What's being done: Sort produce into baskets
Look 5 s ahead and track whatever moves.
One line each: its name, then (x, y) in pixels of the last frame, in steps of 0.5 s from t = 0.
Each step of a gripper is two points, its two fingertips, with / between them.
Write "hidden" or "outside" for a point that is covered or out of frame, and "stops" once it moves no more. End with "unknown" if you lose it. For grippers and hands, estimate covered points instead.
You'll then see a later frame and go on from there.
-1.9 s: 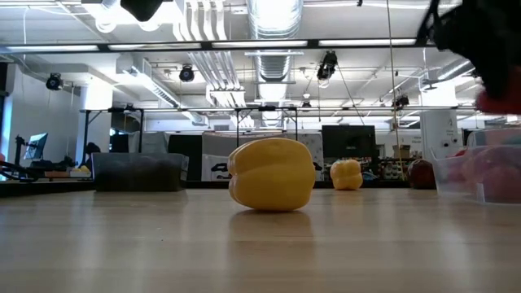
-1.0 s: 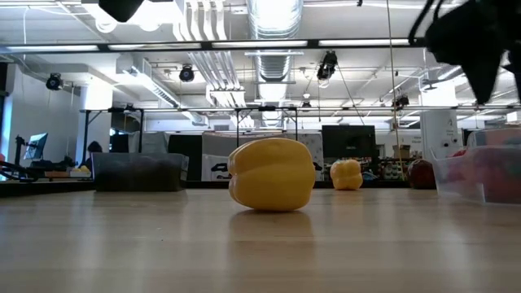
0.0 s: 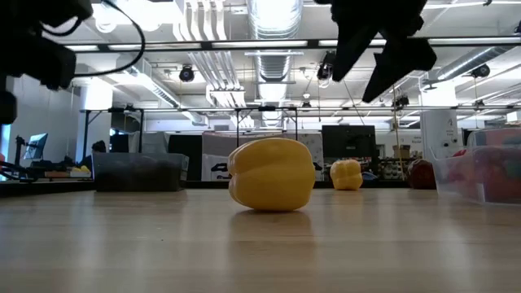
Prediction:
red bell pepper: hidden hidden hidden hidden hidden hidden hidden hidden hidden (8, 169) (217, 126)
robot's left gripper: outside outside outside outside outside (5, 145)/outside outside outside outside (19, 162)/outside (213, 124)/(222, 109)
robot's right gripper: (337, 80)/(363, 100) (337, 95)/(364, 111) (333, 93)/(361, 108) (329, 96)/(355, 110) (331, 94)/(358, 109) (331, 94)/(358, 109) (332, 96)/(360, 111) (334, 109)/(362, 121) (338, 107)/(366, 120) (341, 107)/(368, 120) (336, 89)/(363, 107)

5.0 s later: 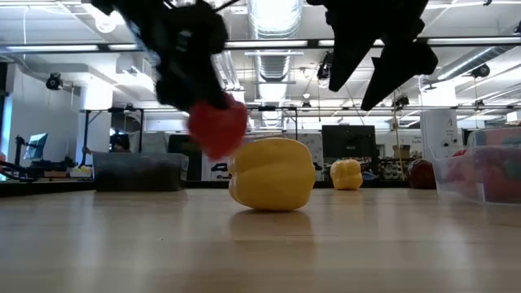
red bell pepper: (217, 126) (254, 166) (252, 168) (249, 168) (248, 169) (268, 134) (336, 116) (426, 125) (516, 135) (517, 134) (518, 130)
clear plastic bin: (490, 174) (490, 174) (490, 174) (490, 174) (490, 174) (490, 174) (492, 174) (497, 174) (501, 174) stops
robot's left gripper: (213, 124)/(222, 109) (249, 165)/(273, 155) (239, 91)/(259, 64) (218, 11)/outside (216, 27)/outside (178, 21)/outside (177, 11)/outside (190, 30)/(208, 31) (194, 25)/(215, 19) (198, 5)/outside outside
robot's right gripper: (336, 89)/(363, 107) (341, 68)/(369, 93) (302, 56)/(320, 79) (257, 97)/(265, 107) (245, 153)/(246, 153) (250, 145)/(254, 147) (367, 63)/(374, 68) (467, 73)/(486, 74) (512, 121)/outside (441, 80)/(467, 89) (343, 27)/(360, 54)

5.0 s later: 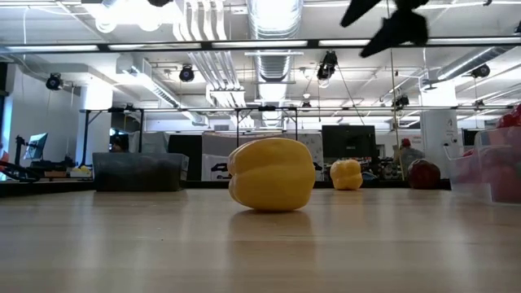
large yellow bell pepper: (271, 174) (271, 174) (218, 174) (190, 174) (198, 171) (115, 115) (12, 34) hidden hidden hidden hidden
robot's left gripper: outside (159, 30)/outside (168, 115)/(141, 78) (191, 148)/(194, 125) (220, 170)/(234, 154) (160, 109)/(153, 90) outside outside outside outside outside
robot's right gripper: (343, 27)/(360, 54) (317, 132)/(333, 138) (256, 155)/(282, 160) (239, 167)/(270, 174) (263, 161)/(290, 170) (265, 99)/(289, 113) (260, 91)/(284, 101) (265, 100)/(287, 107) (266, 94)/(288, 100) (297, 90)/(318, 91) (320, 133)/(347, 134)

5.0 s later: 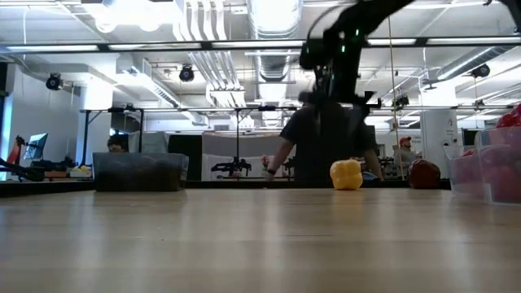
small yellow bell pepper: (346, 174) (346, 174) (343, 174) (330, 171) (287, 160) (251, 162) (248, 168) (245, 174) (244, 175) (244, 175) (234, 137)
robot's left gripper: outside outside (129, 4)/outside outside outside outside (153, 30)/outside (189, 91)/(219, 72) (228, 127)/(265, 114) (234, 171)/(274, 168) (239, 178)/(270, 175)
robot's right gripper: (320, 133)/(347, 134) (327, 176)/(356, 173) (324, 179)/(355, 175) (317, 181)/(347, 177) (245, 147)/(275, 157) (222, 155)/(255, 165) (239, 86)/(267, 104) (303, 28)/(326, 42) (324, 34)/(347, 48) (342, 29)/(366, 44) (341, 29)/(364, 43)

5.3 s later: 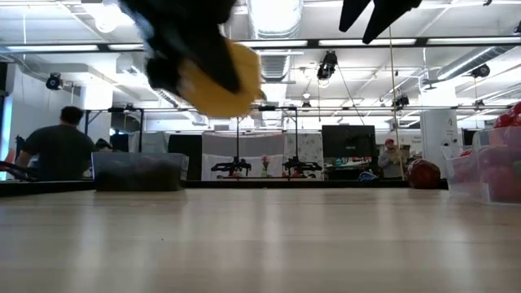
small yellow bell pepper: (220, 79) (0, 23) hidden hidden hidden hidden hidden hidden hidden hidden hidden
robot's left gripper: (226, 116)/(243, 97) outside outside outside outside (123, 13)/outside (176, 44)/(176, 20) (176, 56)/(179, 34) (169, 57)/(172, 36) (126, 71)/(127, 54) (116, 82)/(117, 63)
robot's right gripper: (343, 32)/(364, 43) (350, 72)/(371, 71) (365, 101)/(386, 98) (344, 74)/(372, 74) (337, 97)/(365, 94) (369, 126)/(397, 118) (395, 152)/(426, 142) (404, 165)/(436, 158) (407, 182)/(437, 179) (362, 162)/(373, 161) (340, 150)/(346, 149)

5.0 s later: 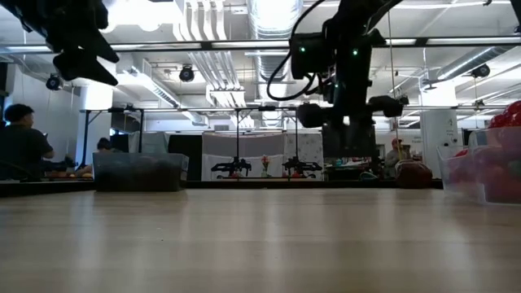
dark red apple: (414, 174) (414, 174) (417, 174) (420, 175) (424, 175) (421, 171) (377, 158) (321, 166) (265, 173) (260, 174) (256, 175)
robot's left gripper: (116, 82)/(117, 63) (135, 88)/(138, 65) (135, 110)/(142, 91) (142, 118)/(150, 100) (150, 119)/(159, 101) (157, 114)/(167, 95) (167, 77)/(174, 57) (166, 79)/(173, 56) (161, 100)/(176, 80) (196, 117)/(221, 94) (258, 132)/(288, 107)
robot's right gripper: (340, 150)/(346, 149) (351, 148)/(375, 149) (381, 145)/(400, 150) (399, 155)/(417, 158) (408, 167)/(428, 171) (415, 171)/(437, 173) (354, 150)/(379, 150) (285, 151)/(311, 152) (275, 147)/(305, 151) (290, 62)/(314, 81) (327, 17)/(348, 45)

